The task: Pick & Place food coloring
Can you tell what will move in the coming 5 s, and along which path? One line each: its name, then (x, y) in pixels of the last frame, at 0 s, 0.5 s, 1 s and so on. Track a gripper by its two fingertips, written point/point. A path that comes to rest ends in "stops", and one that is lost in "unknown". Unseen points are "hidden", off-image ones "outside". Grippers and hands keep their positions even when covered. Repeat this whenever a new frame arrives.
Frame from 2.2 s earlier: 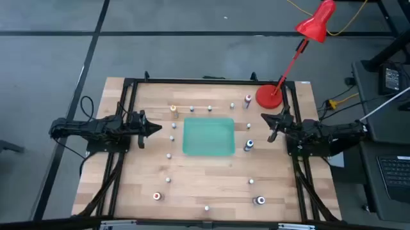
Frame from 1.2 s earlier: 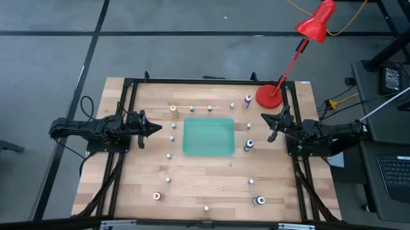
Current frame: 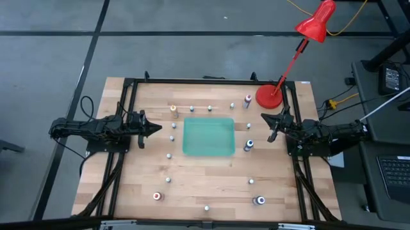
robot's left gripper: (162, 127)/(162, 127) (162, 127)/(162, 127) (162, 124)/(162, 125) (159, 114)/(159, 114) (158, 112)/(158, 112) (156, 110)/(157, 110) (159, 119)/(162, 124) (165, 123)/(169, 133) (168, 132)/(173, 140) (169, 133)/(174, 141) (171, 135)/(173, 140)
robot's right gripper: (261, 114)/(262, 114) (261, 114)/(262, 114) (261, 116)/(261, 115) (263, 113)/(263, 113) (266, 110)/(266, 109) (274, 102)/(274, 102) (275, 102)/(275, 101) (272, 105)/(273, 104) stops

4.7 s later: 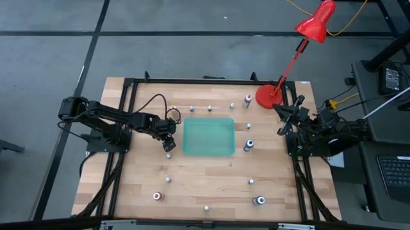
robot's left gripper: (170, 134)/(173, 141) (171, 135)/(174, 140) (171, 136)/(174, 140) (171, 135)/(174, 139) (171, 135)/(174, 139) (172, 136)/(173, 137) (178, 133)/(179, 134) (191, 112)/(192, 114) (199, 123)/(199, 125) (193, 126)/(194, 128) (193, 125)/(194, 128)

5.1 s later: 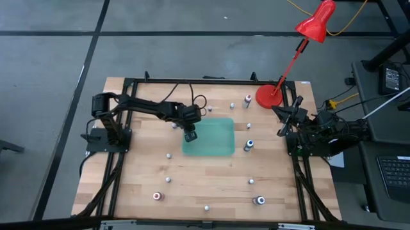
robot's left gripper: (193, 126)/(194, 128) (194, 123)/(195, 127) (194, 117)/(196, 123) (166, 113)/(170, 119) (165, 118)/(171, 126) (170, 121)/(176, 128) (173, 122)/(177, 128) (175, 124)/(176, 126) (173, 118)/(175, 120) (182, 114)/(183, 117) (195, 131)/(196, 134)

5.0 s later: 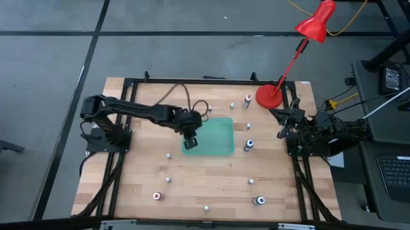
robot's left gripper: (195, 131)/(196, 134) (195, 135)/(196, 137) (197, 132)/(199, 138) (194, 121)/(196, 128) (166, 134)/(169, 141) (164, 145)/(167, 152) (165, 151)/(169, 160) (169, 151)/(172, 159) (169, 154)/(171, 160) stops

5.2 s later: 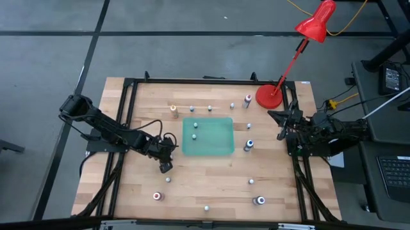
small white-capped food coloring bottle: (170, 157) hidden hidden hidden hidden hidden hidden hidden hidden (201, 144) (201, 144)
robot's left gripper: (171, 155)/(173, 160) (173, 157)/(174, 158) (179, 146)/(179, 148) (191, 136)/(192, 138) (198, 143)/(198, 145) (201, 143)/(201, 145) (202, 141)/(202, 145) (197, 135)/(198, 141) (173, 137)/(174, 144) (165, 156)/(166, 163) (167, 167)/(169, 177)

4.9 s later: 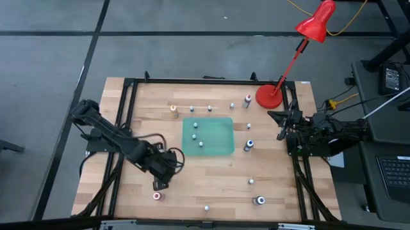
robot's left gripper: (166, 165)/(167, 174) (170, 169)/(174, 180) (170, 174)/(174, 183) (169, 175)/(172, 183) (169, 179)/(170, 181) (174, 173)/(175, 176) (176, 148)/(176, 150) (184, 129)/(185, 131) (190, 134)/(191, 136) (192, 140)/(192, 143) (192, 143)/(193, 145)

